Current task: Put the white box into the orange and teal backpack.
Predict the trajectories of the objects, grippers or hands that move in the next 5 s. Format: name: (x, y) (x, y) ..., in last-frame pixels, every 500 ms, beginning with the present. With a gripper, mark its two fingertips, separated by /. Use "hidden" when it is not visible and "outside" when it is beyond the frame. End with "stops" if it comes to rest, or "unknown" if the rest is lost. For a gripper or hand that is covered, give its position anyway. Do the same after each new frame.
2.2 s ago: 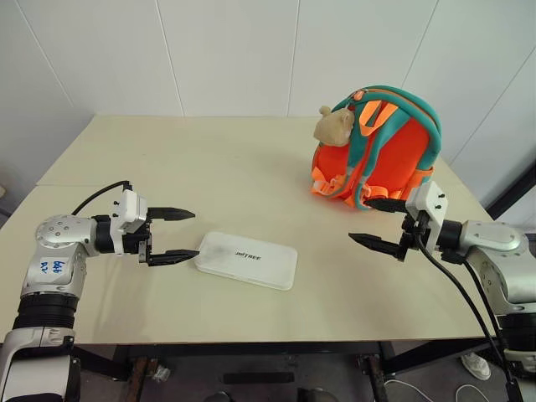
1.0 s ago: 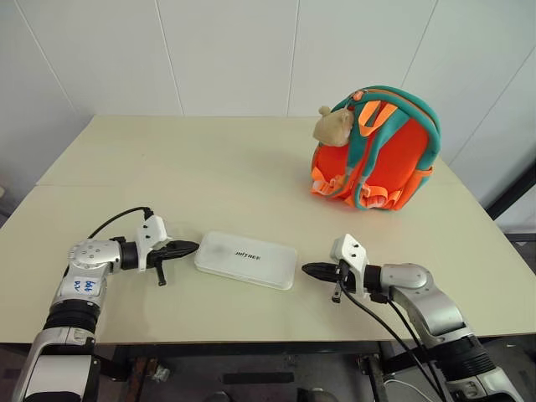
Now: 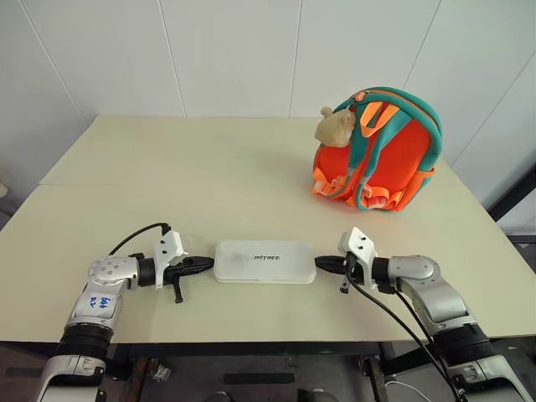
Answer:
white box: (265, 261) (265, 261) (264, 261) (260, 260) (259, 261) (259, 262) (259, 262) (251, 263) (246, 262) (215, 250) (184, 237)
orange and teal backpack: (377, 148) (377, 148) (375, 148) (368, 147) (368, 147) (368, 147) (366, 147) (360, 146) (354, 148) (329, 165) (305, 182)
beige plush zipper charm: (334, 127) (334, 127) (330, 127) (324, 127) (327, 127) (327, 127) (324, 127) (317, 127) (308, 127) (284, 152) (260, 178)
left gripper: (214, 260)/(214, 264) (205, 247)/(211, 260) (198, 248)/(207, 262) (213, 264)/(222, 263) (222, 263)/(233, 256) (229, 264)/(240, 258) (232, 265)/(240, 262) (224, 268)/(232, 265) (221, 270)/(229, 267) (191, 260)/(198, 256) (161, 251)/(167, 245)
right gripper: (315, 260)/(315, 263) (337, 244)/(332, 259) (333, 250)/(325, 280) (316, 259)/(307, 288) (308, 257)/(297, 289) (308, 256)/(298, 288) (336, 230)/(322, 257) (372, 173)/(344, 188) (336, 161)/(307, 171) (323, 177)/(301, 185) (311, 192)/(296, 200)

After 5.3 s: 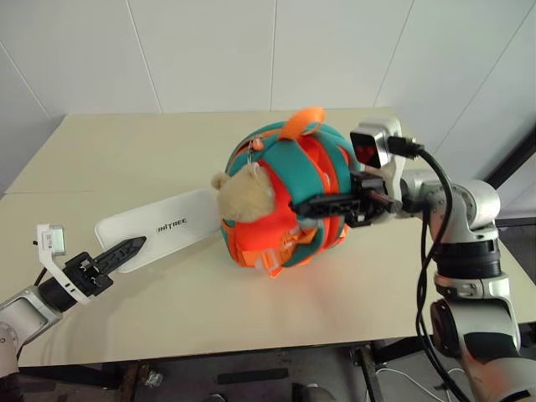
white box: (163, 229) (170, 223) (178, 217) (195, 209) (281, 205) hidden hidden hidden hidden hidden hidden
orange and teal backpack: (288, 193) (293, 202) (298, 205) (303, 209) (306, 211) (311, 212) (301, 214) stops
beige plush zipper charm: (245, 194) (255, 206) (258, 212) (262, 218) (259, 217) (245, 211) (216, 192) (218, 192) (219, 187) (215, 187) (213, 182)
left gripper: (142, 245)/(147, 238) (147, 235)/(153, 233) (155, 225)/(160, 228) (171, 210)/(177, 220) (263, 204)/(265, 213) (292, 209)/(293, 217) (214, 201)/(217, 243) (219, 206)/(223, 237) (220, 200)/(225, 219) (213, 195)/(221, 229) (212, 190)/(217, 212)
right gripper: (302, 203)/(292, 209) (304, 221)/(295, 228) (302, 229)/(293, 236) (301, 237)/(292, 243) (297, 240)/(289, 245) (291, 239)/(283, 244) stops

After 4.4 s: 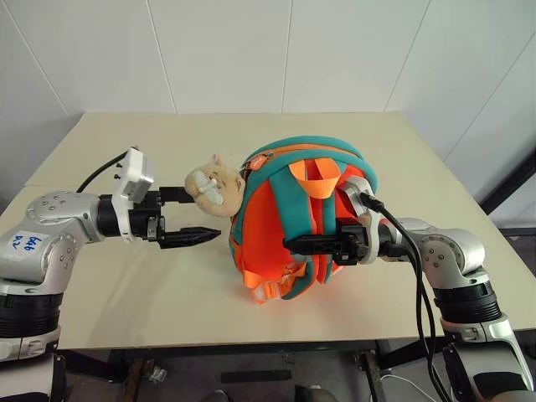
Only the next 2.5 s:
orange and teal backpack: (302, 214) (302, 214) (301, 215) (302, 220) (306, 220) (308, 223)
beige plush zipper charm: (215, 188) (214, 183) (212, 178) (214, 251) (216, 260) (218, 258)
left gripper: (214, 196)/(222, 232) (212, 191)/(218, 215) (211, 187)/(214, 199) (213, 254)/(212, 269) (207, 258)/(207, 277) (190, 250)/(194, 284)
right gripper: (291, 240)/(283, 245) (291, 241)/(283, 246) (291, 242)/(282, 247) (291, 248)/(283, 253) (300, 247)/(292, 252) (349, 233)/(342, 261)

